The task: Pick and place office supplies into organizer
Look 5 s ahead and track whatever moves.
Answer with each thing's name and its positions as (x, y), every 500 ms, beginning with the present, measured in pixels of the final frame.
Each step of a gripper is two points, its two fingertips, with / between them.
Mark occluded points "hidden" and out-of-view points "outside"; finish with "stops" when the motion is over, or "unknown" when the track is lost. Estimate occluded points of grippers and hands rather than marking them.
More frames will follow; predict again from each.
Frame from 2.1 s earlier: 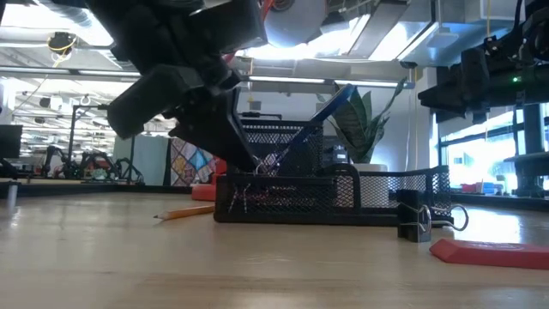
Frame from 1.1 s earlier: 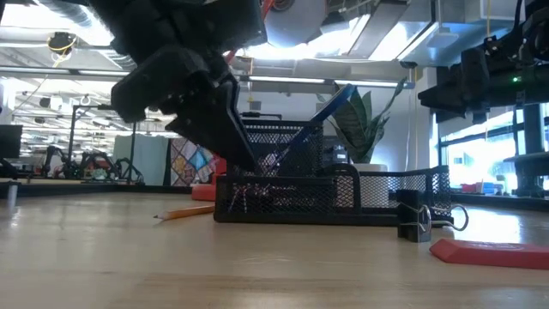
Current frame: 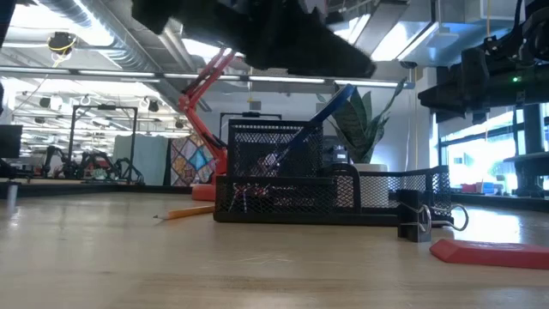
robot's left gripper: (375, 70)/(371, 67) (414, 93)/(414, 92) (417, 91)/(418, 97) (407, 87)/(400, 92) (329, 60)/(320, 62) outside (180, 49)/(175, 43) (169, 74)/(165, 69) stops
robot's right gripper: (419, 89)/(422, 95) (419, 89)/(421, 95) (418, 88)/(421, 95) (418, 88)/(421, 95) (418, 87)/(420, 93) (426, 42)/(422, 48) (381, 53)/(380, 56) (395, 75)/(390, 79) (443, 88)/(434, 98) (464, 128)/(450, 130) (483, 165)/(464, 161)

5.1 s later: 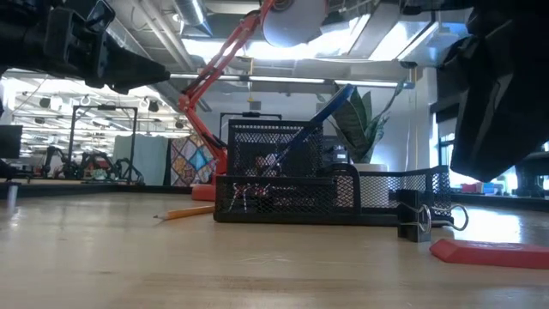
black binder clip: (425, 216) (425, 216) (423, 216) (415, 209) (380, 178) (309, 137) (297, 142) (301, 161) (300, 173) (293, 197) (293, 197)
robot's left gripper: (169, 74)/(165, 70) (169, 75)/(165, 71) (169, 75)/(165, 71) (169, 75)/(165, 71) (169, 75)/(165, 71) (168, 79)/(164, 75) (168, 83)/(163, 79) stops
robot's right gripper: (483, 172)/(463, 167) (480, 220)/(462, 210) (458, 228)/(446, 217) (453, 223)/(452, 222) (394, 172)/(394, 172) (318, 128)/(318, 128) (314, 140)/(314, 140) (322, 160)/(322, 159) (322, 161)/(322, 159) (340, 116)/(339, 116) (455, 56)/(437, 68)

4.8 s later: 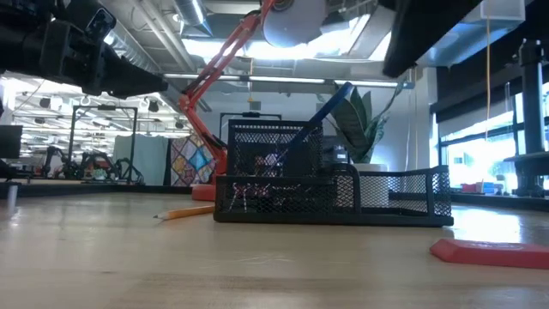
red eraser: (496, 254) (496, 254) (496, 254) (496, 254) (494, 254) (461, 225) (365, 150) (301, 130) (299, 155) (298, 167) (298, 167)
robot's right gripper: (396, 64)/(393, 67) (523, 71)/(458, 98) outside/(498, 209) outside/(495, 249) (526, 268)/(492, 252) (516, 257)/(493, 247) (359, 100)/(354, 98) (307, 119)/(304, 116) (303, 153)/(301, 149) (303, 159)/(301, 155) (304, 160)/(302, 156)

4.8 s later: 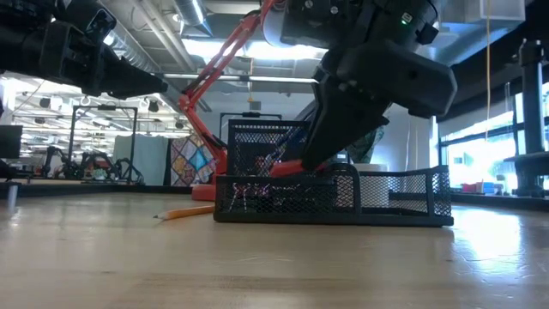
red eraser: (298, 167) (298, 167) (298, 167) (296, 177) (294, 189) (293, 197) stops
robot's right gripper: (304, 160)/(302, 156) (304, 159)/(302, 155) (303, 159)/(302, 155) (304, 161)/(301, 154) (408, 124)/(388, 125) outside/(533, 113) outside outside outside outside outside

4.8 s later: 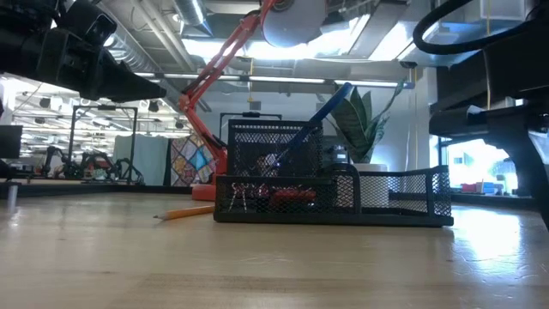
black pen: hidden hidden (544, 206) (519, 139) hidden (324, 5) (313, 18) (293, 50) (274, 90) (270, 109) (267, 127)
robot's right gripper: outside outside outside (524, 142)/(504, 141) outside outside outside outside (268, 38)/(269, 40) (265, 55)/(266, 57) (265, 64)/(267, 66)

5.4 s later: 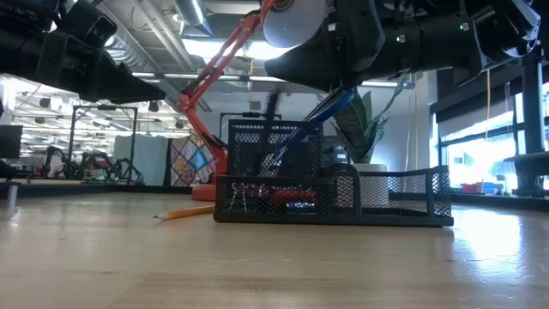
black binder clip: (263, 197) (263, 197) (263, 197) (262, 197) (262, 197) (262, 197) (262, 197) (262, 197) (262, 197) (262, 197) (245, 197)
black binder clip: (293, 197) (293, 197) (293, 197) (293, 197) (293, 197) (293, 197) (293, 197) (293, 197) (293, 197) (293, 197) (273, 197)
red eraser: (293, 197) (293, 197) (292, 197) (292, 197) (292, 197) (292, 197) (292, 197) (292, 197) (292, 197) (292, 197) (273, 195)
black pen: (264, 142) (270, 151) (271, 152) (272, 153) (272, 153) (272, 153) (272, 153) (272, 153) (272, 153) (272, 153) (256, 152)
blue sticky note pad: hidden hidden hidden hidden hidden hidden hidden hidden (532, 249) (503, 247) (487, 247)
black mesh organizer: (319, 185) (319, 185) (319, 185) (318, 185) (318, 185) (318, 185) (318, 185) (318, 185) (318, 185) (318, 185) (298, 184)
blue pen: (306, 133) (306, 133) (306, 132) (306, 131) (306, 131) (306, 131) (306, 131) (306, 131) (306, 131) (306, 131) (288, 131)
robot's left gripper: (165, 94)/(160, 92) (165, 94)/(160, 92) (165, 95)/(160, 93) (165, 95)/(160, 94) (165, 96)/(160, 94) (165, 96)/(160, 93) (136, 78)/(118, 68) (114, 21)/(85, 8) (195, 24)/(165, 13) (302, 52)/(286, 53) (341, 105)/(336, 112)
robot's right gripper: (267, 80)/(269, 82) (266, 74)/(268, 77) (276, 45)/(278, 54) outside (510, 2)/(457, 32) outside outside outside outside (508, 235)/(444, 224) (429, 255)/(390, 241)

